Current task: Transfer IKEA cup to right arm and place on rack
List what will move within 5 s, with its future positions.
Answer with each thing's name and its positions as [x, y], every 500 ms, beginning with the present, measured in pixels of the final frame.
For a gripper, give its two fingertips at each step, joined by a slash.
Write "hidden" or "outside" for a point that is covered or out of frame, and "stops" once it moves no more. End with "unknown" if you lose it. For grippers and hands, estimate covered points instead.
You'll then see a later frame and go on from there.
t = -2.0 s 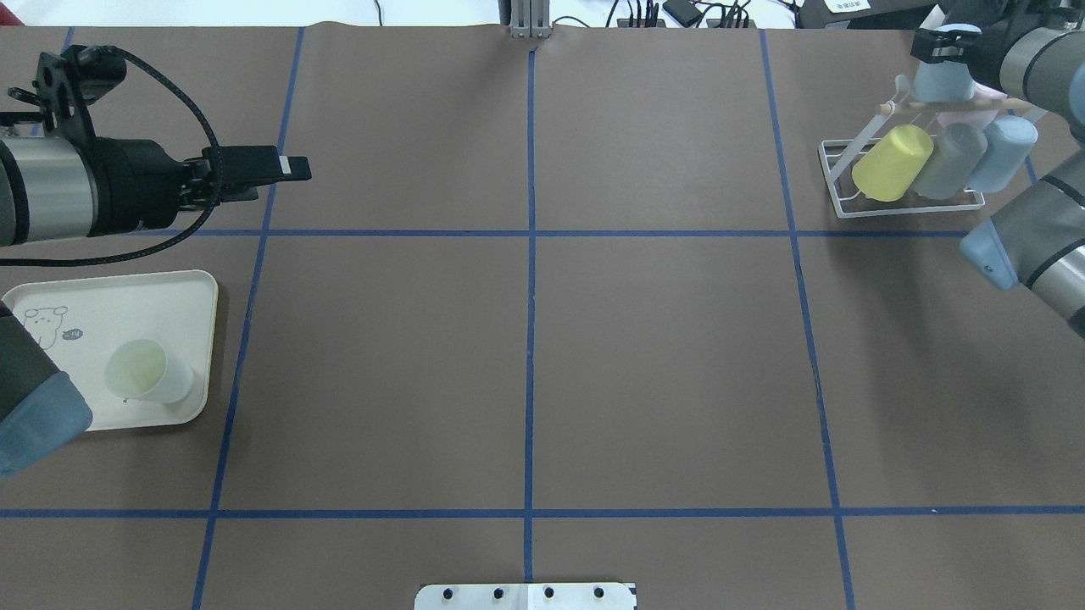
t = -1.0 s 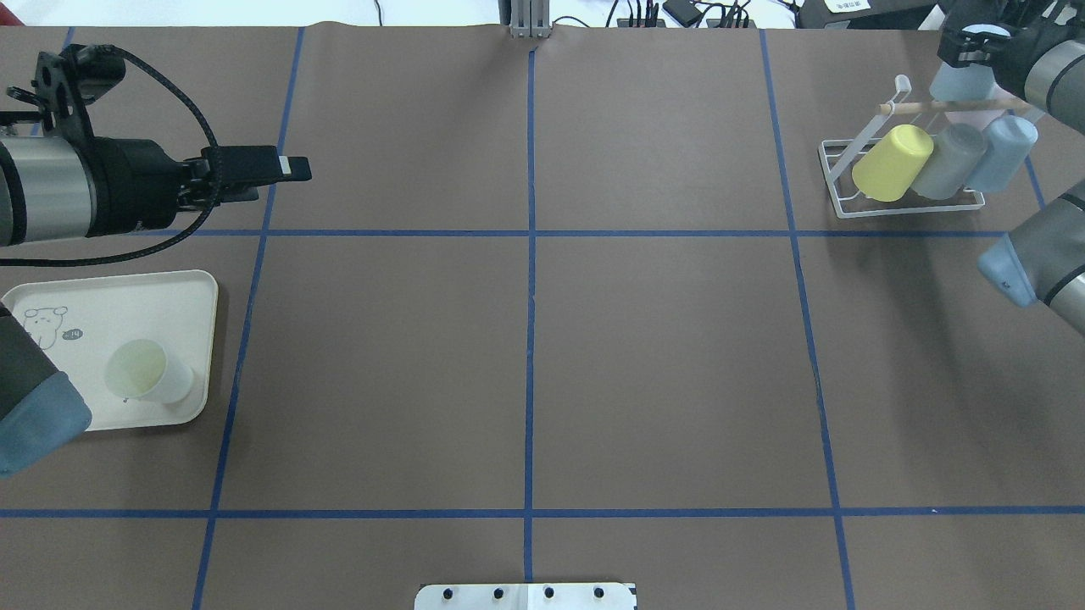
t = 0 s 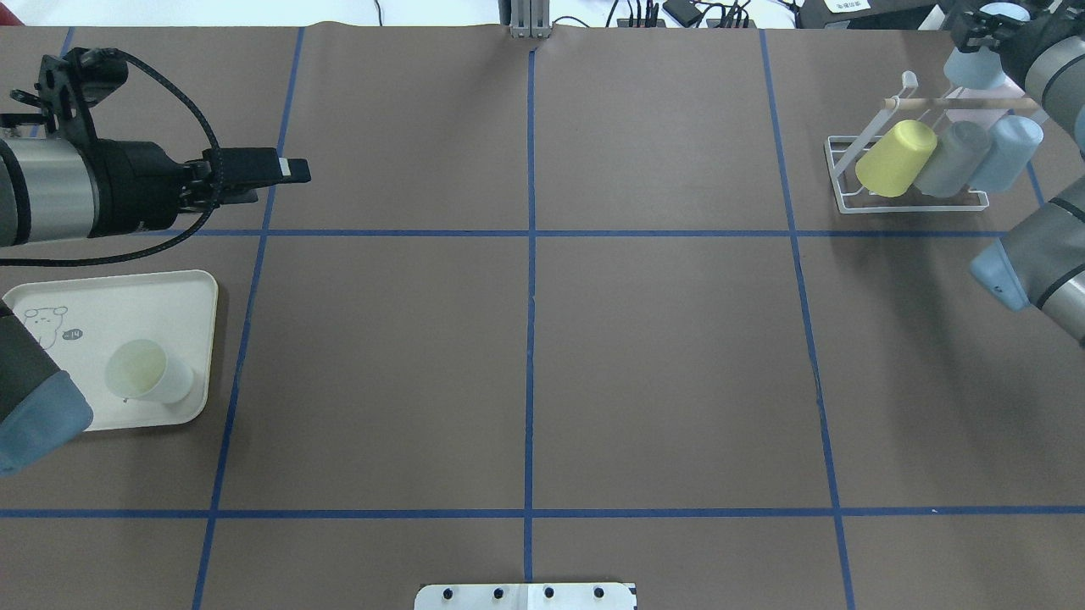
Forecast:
light blue cup: [982, 49] [965, 58] [961, 65] [938, 93] stops
robot's left gripper: [258, 190]/[306, 172] [256, 193]/[304, 175] [254, 195]/[302, 177] [254, 195]/[302, 178] [253, 195]/[301, 178] [208, 208]/[257, 198] [128, 224]/[187, 230] [91, 263]/[151, 285] [82, 284]/[141, 305] [90, 313]/[147, 335] [81, 330]/[138, 353]
robot's right gripper: [966, 12]/[1015, 10] [949, 19]/[997, 18] [948, 28]/[995, 28] [946, 31]/[1002, 30] [942, 30]/[1010, 28] outside outside outside outside/[995, 7] stops

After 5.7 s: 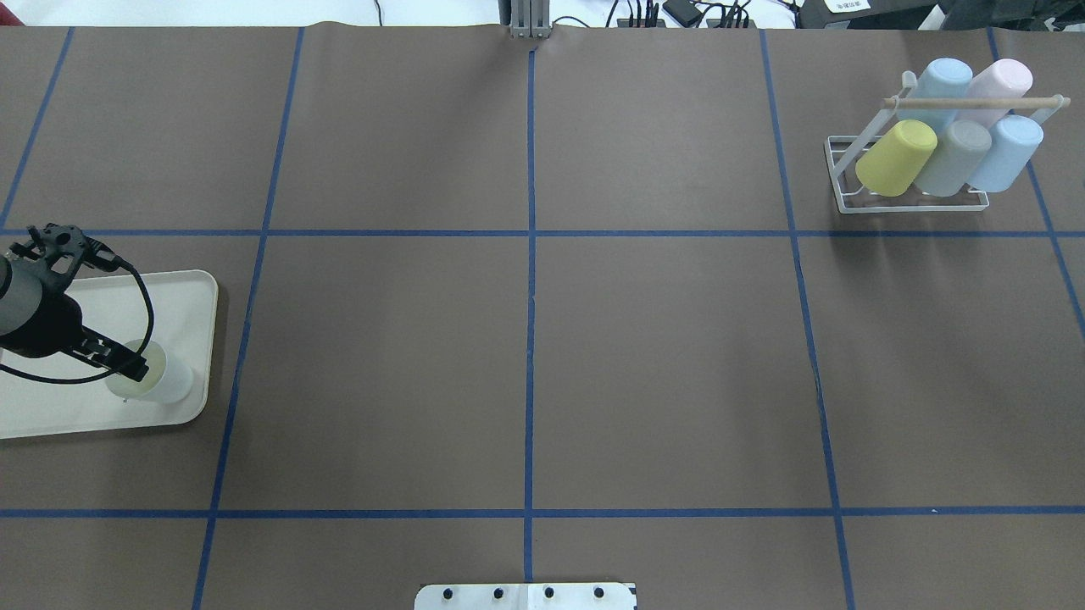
white cup: [149, 373] [149, 377] [139, 370] [114, 324] [127, 206] [229, 148] [298, 127] [361, 114] [409, 117] [444, 142] [474, 143]
robot's left gripper: [89, 351]/[143, 374] [112, 365]/[134, 375] [125, 373]/[127, 373] [76, 320]/[78, 321] [102, 204]/[104, 204] [209, 160]/[210, 159] [283, 149]/[284, 147] [367, 142]/[367, 140] [407, 150]/[407, 148] [453, 177]/[453, 175] [476, 178]/[475, 176]
robot's right gripper: outside/[991, 11] outside/[991, 10] outside/[991, 10] outside/[989, 9] outside/[984, 14] outside/[929, 26] [786, 10]/[824, 60] [715, 34]/[740, 94] [662, 52]/[676, 116] [611, 61]/[626, 125] [601, 59]/[614, 125]

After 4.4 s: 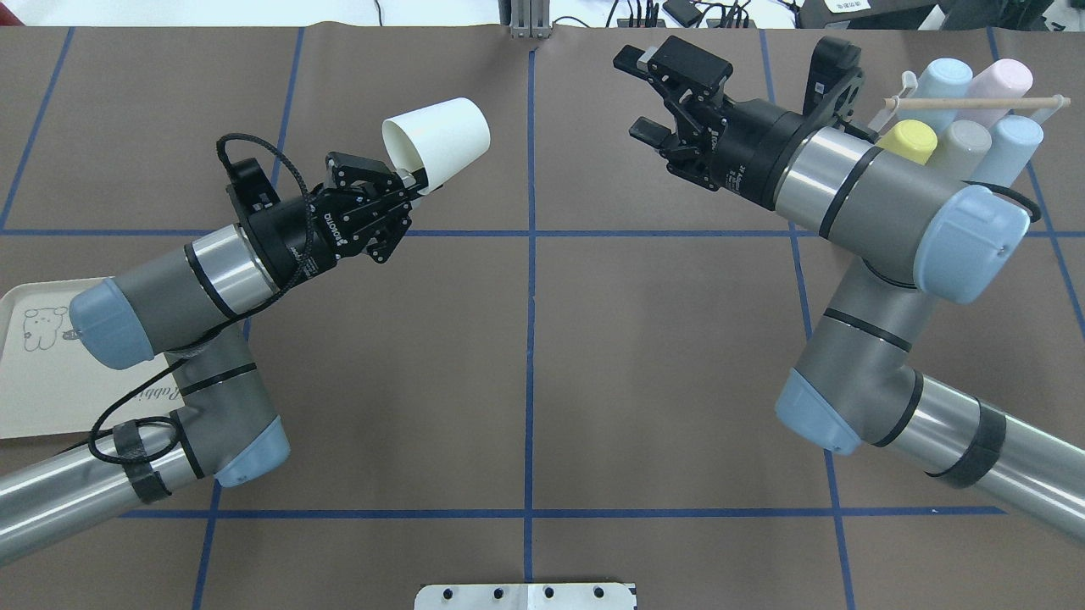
white cup: [437, 142] [469, 142] [481, 146] [499, 140] [524, 132] [544, 129] [559, 138] [567, 144] [578, 149] stops
robot's left gripper: [441, 175]/[441, 173] [475, 177]/[474, 175] [482, 184]/[481, 182] [503, 177]/[502, 175] [527, 168]/[527, 166] [548, 166]/[548, 164] [563, 174]/[563, 172] [570, 179]/[569, 177] [582, 183]/[582, 181] stops
robot's right gripper: [620, 59]/[634, 123] [601, 61]/[616, 126] [604, 52]/[612, 121] [598, 63]/[605, 131] [589, 77]/[597, 143] [588, 80]/[596, 146] [587, 81]/[595, 146] stops

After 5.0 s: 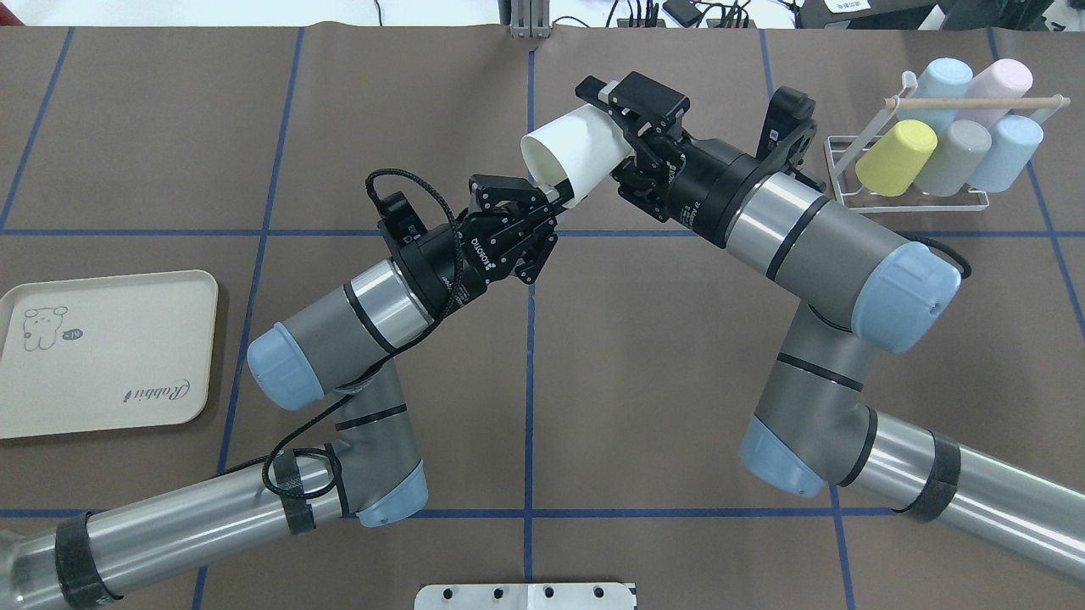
white cup: [578, 152] [578, 154] [576, 156] [612, 127] [663, 87] [714, 48] [789, 33] [861, 24] [911, 25] [925, 36] [922, 46]
robot's left gripper: [582, 186]/[581, 184] [583, 188]/[583, 186] [586, 198]/[578, 177] [581, 224]/[556, 159] [576, 222]/[552, 157] [566, 213]/[542, 149] [515, 221]/[509, 178] [470, 206]/[491, 170] [404, 199]/[445, 171] [381, 203]/[423, 178] [380, 204]/[423, 179]
robot's right gripper: [583, 87]/[590, 143] [583, 87]/[589, 142] [583, 91]/[587, 136] [590, 80]/[594, 127] [632, 34]/[632, 83] outside/[728, 31] outside/[812, 11] outside outside outside [905, 5]/[952, 6]

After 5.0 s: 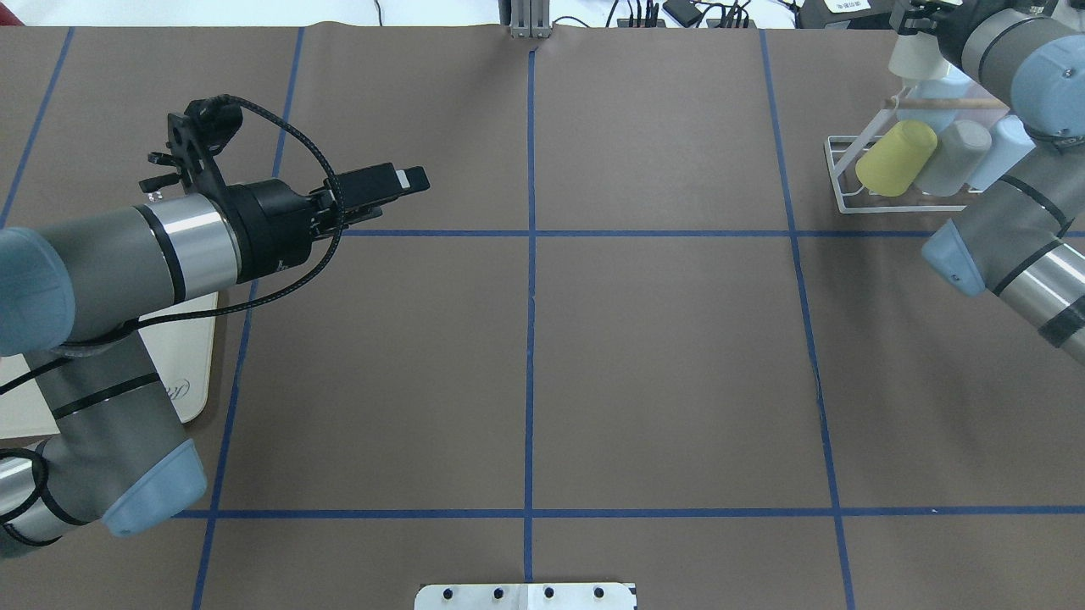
white cup: [922, 46] [921, 53] [920, 61] [913, 64] [914, 63] [913, 62] [913, 63] [906, 72] [892, 95] stops
robot's left gripper: [380, 203]/[423, 179] [378, 206]/[420, 181] [375, 207]/[418, 183] [374, 208]/[417, 184] [372, 210]/[414, 186] [367, 216]/[409, 193] [365, 217]/[407, 194] [363, 219]/[405, 196] [362, 219]/[404, 196] [363, 222]/[405, 200] [339, 214]/[381, 194]
robot's right gripper: [905, 4]/[952, 5] [900, 16]/[946, 17] [898, 27]/[944, 28] [891, 33]/[936, 33] [902, 21]/[949, 21] [896, 24]/[943, 25] [899, 24]/[946, 26] [891, 37]/[936, 39] [888, 39]/[934, 41] [880, 38]/[946, 40] [902, 11]/[968, 13]

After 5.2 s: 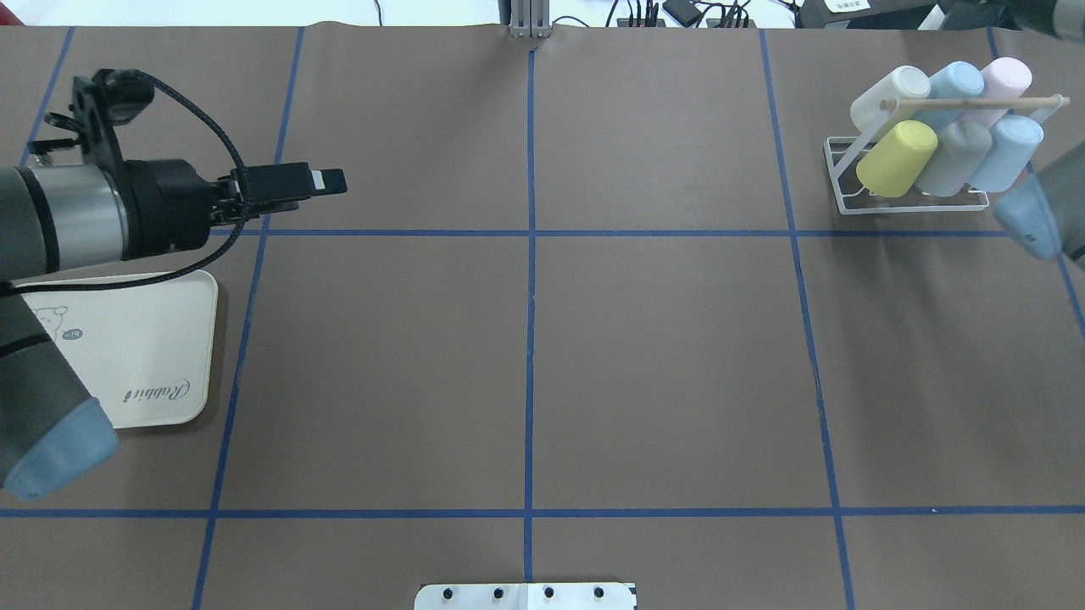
robot's left gripper: [297, 197]/[342, 181] [167, 164]/[219, 167] [25, 157]/[89, 185] outside outside outside outside outside outside outside outside

